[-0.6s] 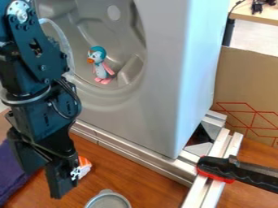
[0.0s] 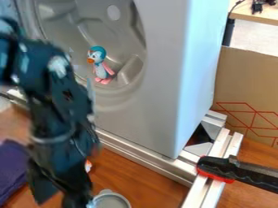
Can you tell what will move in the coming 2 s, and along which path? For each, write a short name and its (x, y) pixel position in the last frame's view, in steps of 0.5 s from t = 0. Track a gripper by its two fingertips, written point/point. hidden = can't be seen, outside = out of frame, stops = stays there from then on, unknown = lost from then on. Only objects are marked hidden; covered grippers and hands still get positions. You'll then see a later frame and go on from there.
tin can with grey lid: (109, 206) (109, 206) (109, 206) (111, 206) (120, 191)
black robot gripper: (40, 203)/(70, 206) outside outside outside (83, 198)/(110, 206)

